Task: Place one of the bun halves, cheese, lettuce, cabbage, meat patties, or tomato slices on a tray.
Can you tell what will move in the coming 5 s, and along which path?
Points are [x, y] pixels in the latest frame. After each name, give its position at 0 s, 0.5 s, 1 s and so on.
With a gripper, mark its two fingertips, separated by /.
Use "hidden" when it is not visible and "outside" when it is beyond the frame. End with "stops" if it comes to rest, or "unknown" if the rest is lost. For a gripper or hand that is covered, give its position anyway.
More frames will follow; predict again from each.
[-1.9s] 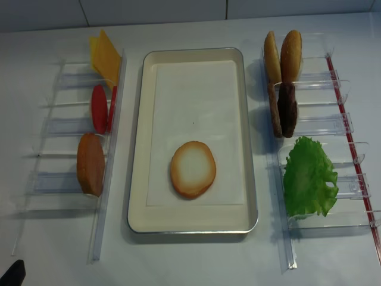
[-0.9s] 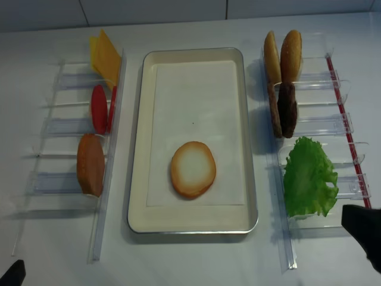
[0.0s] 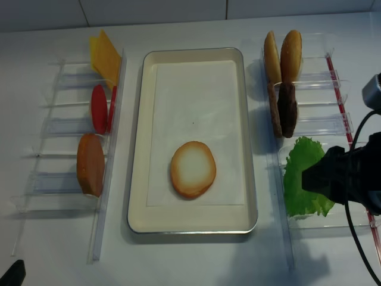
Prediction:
round green lettuce leaf: [307, 176] [307, 176] [307, 176] [306, 176] [303, 173] [298, 150] [257, 143] [204, 152] [185, 158] [184, 158] [188, 163]
right gripper: [302, 179]/[304, 184] [297, 169]/[300, 175] [291, 163]/[299, 173] [294, 165]/[301, 173] [303, 165]/[305, 169] [299, 140]/[300, 144] [258, 133]/[260, 137] [203, 142]/[205, 146] [185, 147]/[186, 152] [184, 148]/[186, 152] [192, 153]/[194, 157]

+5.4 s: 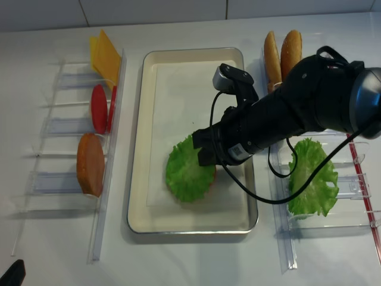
right gripper: [198, 157]/[200, 161] [197, 155]/[204, 157] [195, 153]/[208, 153] [207, 147]/[230, 142] [228, 132]/[266, 122] [251, 116]/[284, 113] [310, 144]/[326, 149] [350, 191]/[353, 198] outside outside outside

